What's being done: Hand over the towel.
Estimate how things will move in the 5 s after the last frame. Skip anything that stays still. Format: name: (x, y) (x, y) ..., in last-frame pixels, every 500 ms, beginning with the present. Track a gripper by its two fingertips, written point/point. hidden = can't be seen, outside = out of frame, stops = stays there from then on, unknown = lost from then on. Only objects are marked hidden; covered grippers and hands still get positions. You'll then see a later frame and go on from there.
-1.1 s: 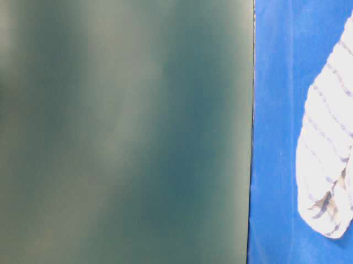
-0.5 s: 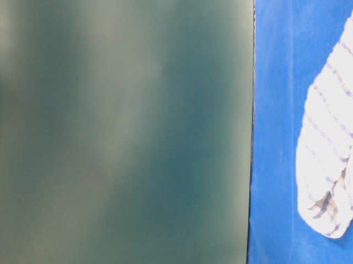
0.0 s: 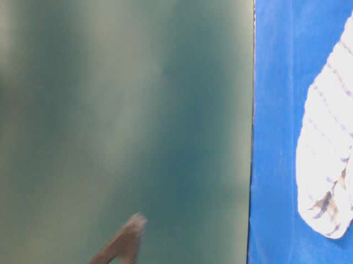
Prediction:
white towel with blue stripes: (330, 140) (330, 140) (255, 145) (179, 149) (104, 154) (114, 174) (125, 195) (136, 210) (140, 201) (138, 180) (121, 116)
left gripper: (141, 218)/(136, 216) (293, 186)/(287, 184) (204, 188)/(199, 188) (115, 191)/(110, 192) (25, 194)/(21, 196) (30, 192)/(26, 192) (38, 191)/(33, 189) (45, 188)/(39, 184) (48, 180)/(43, 176) (50, 179)/(42, 177) (43, 211)/(14, 223)
right gripper: outside outside outside outside outside outside outside (122, 198)/(133, 184) (126, 190)/(133, 180) (127, 171)/(131, 164) (121, 100)/(126, 96)

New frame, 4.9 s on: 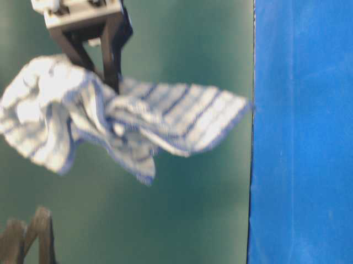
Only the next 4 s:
white towel with blue stripes: (110, 114) (184, 128) (314, 148) (316, 149) (316, 150) (316, 154) (317, 159) (317, 162) (317, 162)
left gripper: (44, 209)/(15, 221) (38, 222)/(9, 237) (37, 222)/(9, 238) (43, 223)/(16, 239) (49, 224)/(22, 239) (46, 237)/(24, 248) (42, 251)/(26, 257) (40, 262)/(28, 263) outside
right gripper: (110, 99)/(116, 95) (182, 106)/(185, 101) (332, 113)/(335, 109) (337, 115)/(340, 111) (340, 117)/(343, 112) (249, 93)/(246, 88) (156, 69)/(147, 64) (79, 50)/(64, 44) outside

